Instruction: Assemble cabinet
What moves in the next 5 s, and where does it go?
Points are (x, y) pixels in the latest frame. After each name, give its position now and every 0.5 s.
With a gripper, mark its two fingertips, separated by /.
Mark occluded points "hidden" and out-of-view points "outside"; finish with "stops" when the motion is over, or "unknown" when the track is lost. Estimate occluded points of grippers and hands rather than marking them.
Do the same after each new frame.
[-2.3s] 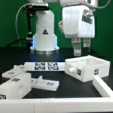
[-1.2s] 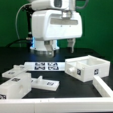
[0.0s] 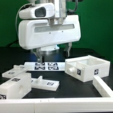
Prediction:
white cabinet door with handle: (41, 84) (41, 84) (41, 84) (41, 84) (41, 84) (42, 84) (40, 83) (22, 83) (15, 82) (14, 82) (14, 82)
gripper: (43, 62)/(64, 57) (36, 63)/(60, 59) (35, 63)/(60, 63) (35, 67)/(58, 68) (31, 81)/(52, 83) (36, 81)/(47, 82) (39, 81)/(41, 81) (22, 79)/(24, 79) (12, 80)/(14, 80) (10, 75)/(24, 75) (23, 66)/(48, 65)

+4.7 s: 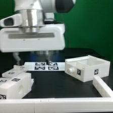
white open cabinet body: (87, 68) (87, 68) (87, 68) (87, 68) (87, 68) (87, 68) (87, 68) (90, 70) (86, 69) (76, 68) (69, 70)
gripper: (20, 67)/(40, 67) (29, 66)/(53, 65) (49, 61)/(72, 59) (48, 64)/(69, 61) (55, 65)/(75, 62) (64, 66)/(82, 62) (65, 68)/(79, 66) (71, 67)/(73, 67) (66, 65)/(66, 65) (65, 63)/(66, 63) (57, 60)/(58, 61)

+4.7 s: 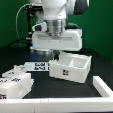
white open cabinet body: (70, 67) (69, 71) (67, 75) (66, 79) (74, 82) (83, 85) (85, 87) stops
gripper: (58, 60)/(59, 60) (60, 63)/(61, 64) (64, 66)/(64, 66) (69, 67)/(69, 68) (80, 72)/(80, 72) (81, 73)/(81, 73) (83, 76)/(83, 76) (82, 72)/(84, 74) (78, 63)/(84, 68) (63, 60)/(75, 63) (52, 60)/(65, 62)

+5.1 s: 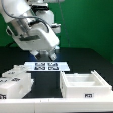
white cabinet door with handle: (14, 82) (14, 82) (14, 82) (14, 82) (14, 82) (14, 82) (14, 82) (14, 82) (16, 82) (32, 74) (45, 67)
gripper: (46, 59)/(59, 60) (38, 59)/(50, 60) (35, 59)/(52, 61) (37, 62)/(56, 64) (19, 63)/(41, 63) (11, 66)/(34, 66) outside/(25, 71) (4, 79)/(28, 78) (12, 78)/(21, 78) (21, 77)/(23, 76) (47, 63)/(49, 63)

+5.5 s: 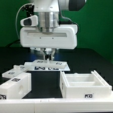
white cabinet door with handle: (49, 64) (53, 64) (61, 64) (67, 63) (71, 62) (72, 58) (73, 58) (76, 60) (76, 61) (77, 62) (77, 64)
gripper: (47, 61)/(48, 61) (53, 59)/(55, 59) (58, 58)/(59, 59) (64, 59)/(65, 59) (70, 57)/(70, 58) (71, 57)/(71, 58) (71, 54)/(71, 55) (75, 54)/(76, 55) (74, 56)/(74, 57) (75, 56)/(75, 56) (75, 59)/(76, 59)

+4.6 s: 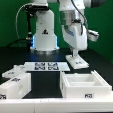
white cabinet door with handle: (77, 62) (78, 65) (79, 66) (84, 67) (81, 66) (78, 63) (77, 61) (81, 60) (85, 61) (87, 63) (85, 64)
gripper: (75, 56)/(75, 57) (75, 59)/(76, 59) (77, 61)/(78, 61) (80, 61)/(80, 61) (79, 59)/(80, 60) (77, 59)/(77, 60) (77, 56)/(77, 56) (81, 54)/(82, 55) (86, 56)/(87, 56) (88, 57)/(88, 58) (85, 58)/(86, 59)

